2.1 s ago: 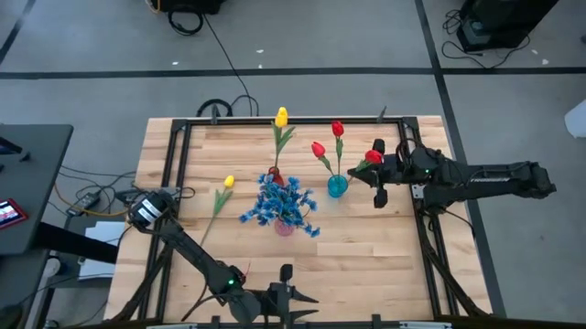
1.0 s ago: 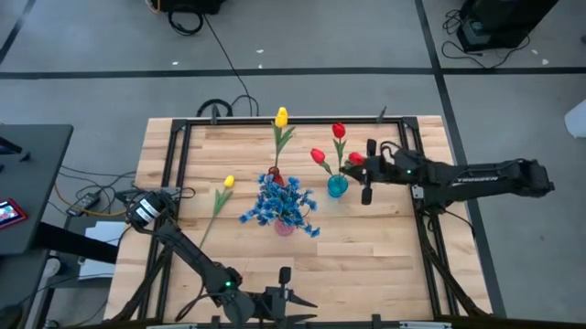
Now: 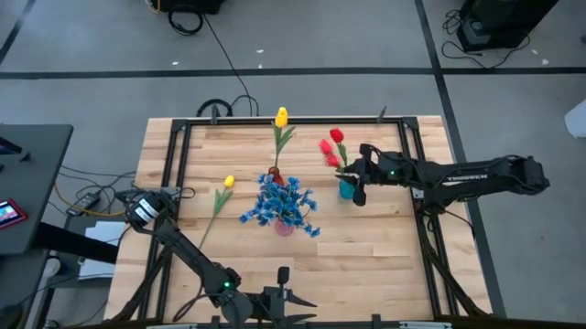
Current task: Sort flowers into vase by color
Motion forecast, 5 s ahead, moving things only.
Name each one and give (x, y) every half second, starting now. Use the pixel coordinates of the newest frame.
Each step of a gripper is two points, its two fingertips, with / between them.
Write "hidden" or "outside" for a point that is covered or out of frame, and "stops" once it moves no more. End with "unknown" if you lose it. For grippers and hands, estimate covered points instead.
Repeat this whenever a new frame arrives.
yellow tulip: (217, 208) (217, 208) (217, 208) (217, 208) (217, 208) (217, 208) (217, 208) (216, 208) (216, 207) (215, 205) (220, 192)
robot's left gripper: (316, 308)/(316, 315) (313, 302)/(313, 310) (291, 303)/(291, 310) (243, 277)/(245, 280) (219, 228)/(222, 230) (210, 215)/(214, 217) (208, 211)/(215, 215) (212, 213)/(218, 216) (209, 211)/(215, 214) (213, 212)/(214, 212) (216, 200)/(217, 201)
robot's right gripper: (335, 175)/(336, 171) (343, 176)/(343, 171) (350, 179)/(352, 166) (357, 190)/(356, 175) (367, 214)/(361, 197) (368, 223)/(361, 205) (363, 223)/(357, 205) (361, 225)/(355, 207) (361, 224)/(355, 206) (364, 233)/(356, 216) (364, 231)/(356, 215)

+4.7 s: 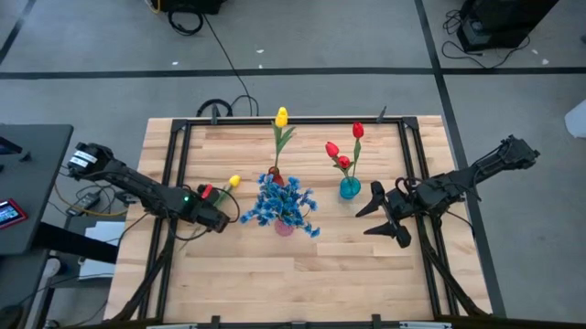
yellow tulip: (215, 205) (223, 183) (230, 162) (229, 148) (227, 144) (233, 138) (244, 136) (256, 137) (267, 137) (273, 146) (275, 148)
robot's left gripper: (213, 210)/(214, 211) (220, 192)/(220, 192) (230, 169)/(230, 170) (235, 152)/(235, 152) (236, 151)/(236, 152) (245, 144)/(245, 145) (257, 143)/(257, 144) (267, 143)/(267, 144) (272, 149)/(272, 149) (275, 157)/(275, 158) (275, 159)/(275, 160)
robot's right gripper: (364, 233)/(356, 216) (364, 230)/(355, 214) (347, 220)/(344, 202) (339, 209)/(338, 193) (326, 204)/(329, 190) (324, 196)/(329, 183) stops

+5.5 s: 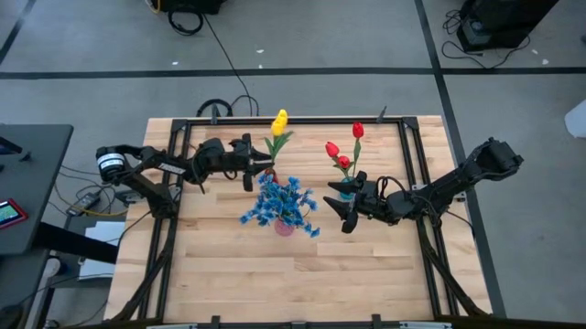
robot's left gripper: (275, 158)/(275, 163) (273, 155)/(274, 162) (263, 152)/(264, 159) (250, 153)/(250, 160) (241, 156)/(242, 163) (231, 159)/(232, 166) (226, 162)/(226, 169) (226, 174)/(225, 181) (226, 163)/(227, 169) (222, 155)/(225, 160) (222, 155)/(225, 160)
robot's right gripper: (324, 198)/(328, 184) (324, 198)/(328, 184) (330, 197)/(333, 183) (362, 181)/(363, 168) (371, 178)/(371, 166) (379, 177)/(380, 164) (378, 184)/(378, 170) (375, 194)/(373, 182) (369, 189)/(370, 178) stops

